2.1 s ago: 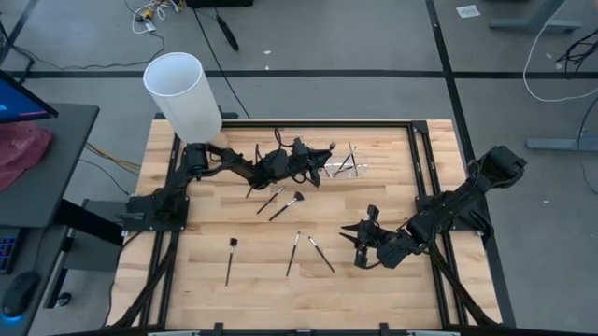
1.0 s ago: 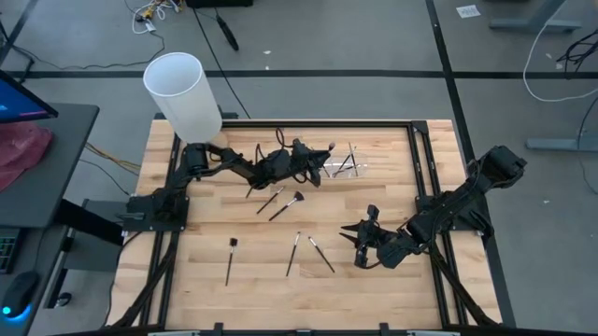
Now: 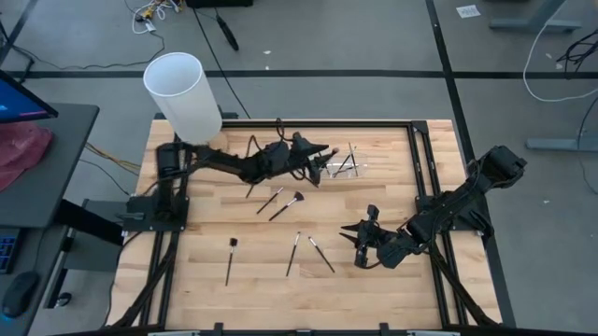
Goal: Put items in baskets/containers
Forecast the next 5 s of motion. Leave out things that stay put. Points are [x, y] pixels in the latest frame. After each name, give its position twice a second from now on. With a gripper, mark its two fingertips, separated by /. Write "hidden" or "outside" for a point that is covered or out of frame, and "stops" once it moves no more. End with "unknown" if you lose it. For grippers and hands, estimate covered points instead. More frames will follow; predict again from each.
wide fan makeup brush: [286, 206] [286, 206] [286, 206] [287, 207] [288, 207] [290, 208] [299, 213] [306, 218] [310, 221] [313, 225] [334, 210]
robot's left gripper: [329, 148]/[333, 156] [298, 184]/[300, 194] [293, 205]/[295, 215] [287, 202]/[290, 212] [288, 206]/[289, 209] [292, 206]/[292, 207] [304, 211]/[304, 213] [309, 220]/[309, 222] [311, 224]/[311, 226] [311, 224]/[310, 227] [311, 212]/[311, 222]
robot's right gripper: [340, 233]/[341, 228] [340, 233]/[342, 228] [340, 233]/[341, 228] [339, 233]/[341, 228] [339, 233]/[341, 227] [338, 240]/[340, 235] [331, 229]/[333, 223] [315, 232]/[319, 218] [314, 234]/[315, 225] [312, 230]/[312, 228] [336, 209]/[336, 208]

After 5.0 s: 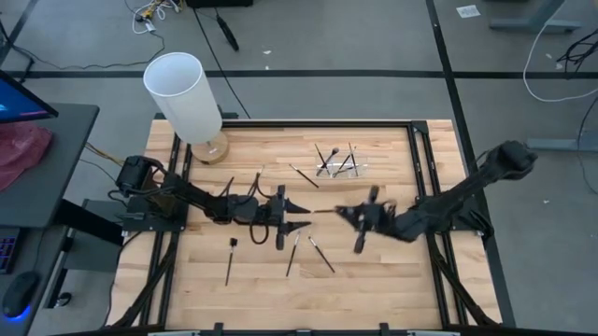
wide fan makeup brush: [334, 210] [362, 160] [362, 162] [359, 162] [356, 160] stops
robot's left gripper: [311, 212]/[311, 222] [311, 210]/[311, 221] [311, 210]/[311, 221] [311, 210]/[311, 221] [311, 210]/[311, 221] [311, 210]/[311, 221] [310, 210]/[311, 221] [291, 193]/[295, 202] [281, 188]/[287, 198] [286, 197]/[287, 199] [290, 202]/[290, 203]
robot's right gripper: [336, 209]/[336, 208] [364, 155]/[365, 154] [362, 157]/[363, 156] [359, 158]/[362, 155] [355, 152]/[365, 145] [348, 166]/[352, 159] [342, 227]/[343, 220] [338, 230]/[339, 225] stops

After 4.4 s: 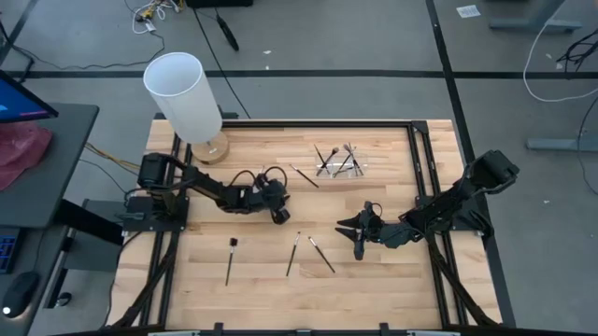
thin black makeup brush: hidden hidden hidden [288, 216] [288, 216] [288, 215] [290, 217] [304, 217] [312, 227] [313, 229] [319, 219]
robot's left gripper: [285, 194]/[287, 198] [289, 200]/[289, 200] [304, 205]/[304, 205] [301, 208]/[301, 211] [288, 209]/[289, 218] [291, 215]/[291, 216] [296, 215]/[296, 216] [309, 218]/[309, 218] [318, 228]/[318, 229] stops
robot's right gripper: [335, 229]/[337, 223] [335, 229]/[337, 223] [335, 228]/[336, 223] [334, 225]/[336, 220] [334, 225]/[336, 220] [334, 225]/[336, 220] [334, 227]/[335, 221] [332, 225]/[334, 218] [320, 235]/[321, 222] [320, 234]/[321, 228] [322, 226]/[322, 225]

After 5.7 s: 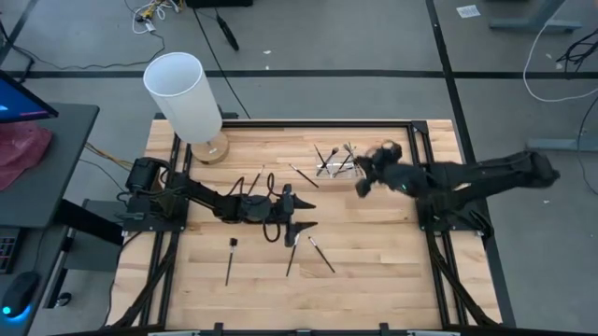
thin black makeup brush: [353, 163] [343, 162] [340, 165] [341, 164] [342, 165] [344, 168] stops
robot's left gripper: [316, 208]/[317, 224] [316, 209]/[317, 224] [316, 210]/[317, 225] [316, 210]/[317, 225] [316, 210]/[317, 225] [316, 210]/[317, 225] [316, 210]/[317, 225] [286, 187]/[292, 200] [255, 171]/[265, 180] [248, 171]/[258, 178] [254, 175]/[261, 180]
robot's right gripper: [356, 158]/[356, 158] [343, 156]/[343, 156] [340, 160]/[341, 159] [340, 160]/[341, 159] [342, 155]/[345, 152] [337, 154]/[344, 148] [341, 144]/[347, 137] [338, 218]/[338, 211] [343, 229]/[344, 223] [339, 230]/[340, 224] [338, 226]/[339, 220]

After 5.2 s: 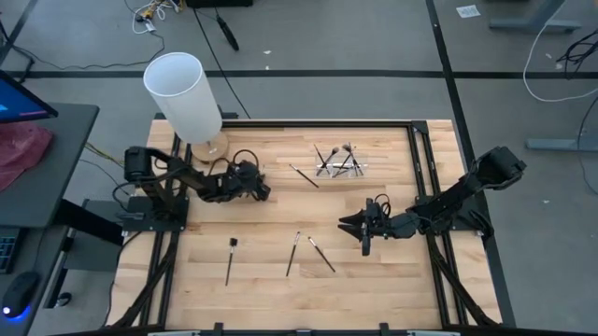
fine-tipped black makeup brush: [255, 182] [266, 190] [277, 198] [296, 206] [306, 255] [312, 306] [321, 316] stops
small black and silver makeup brush: [321, 254] [321, 254] [321, 254] [321, 254] [325, 249] [329, 243] [328, 240] [328, 240] [333, 233] [339, 225] [337, 229]
robot's left gripper: [258, 175]/[263, 179] [264, 183]/[264, 183] [287, 199]/[287, 200] [307, 204]/[307, 204] [314, 212]/[314, 212] [308, 218]/[308, 218] [289, 232]/[289, 233] [298, 230]/[298, 231] [301, 228]/[301, 231] [302, 221]/[303, 235] [316, 216]/[315, 233]
robot's right gripper: [338, 226]/[339, 220] [338, 229]/[339, 223] [335, 232]/[335, 226] [327, 225]/[329, 214] [300, 227]/[303, 215] [321, 242]/[321, 235] [332, 264]/[329, 252] [329, 243]/[328, 235] [334, 235]/[334, 234] [335, 220]/[335, 220] [334, 230]/[334, 230]

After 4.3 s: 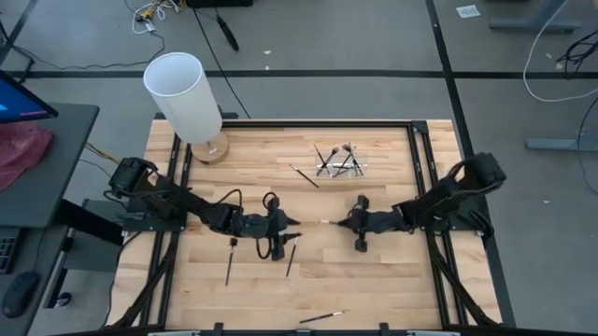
small black and silver makeup brush: [340, 223] [338, 227] [335, 231] [330, 221] [322, 189] [316, 161] stops
robot's left gripper: [300, 224]/[301, 234] [313, 215]/[314, 231] [322, 221]/[320, 239] [330, 232]/[329, 243] [324, 221]/[324, 222] [325, 156]/[325, 157] [322, 156]/[322, 157] [318, 152]/[321, 158] [319, 138]/[324, 150] [290, 181]/[292, 192] [250, 233]/[256, 242]
robot's right gripper: [339, 224]/[339, 224] [336, 224]/[336, 224] [333, 234]/[333, 234] [333, 239]/[333, 239] [336, 222]/[337, 216] [344, 219]/[347, 211] stops

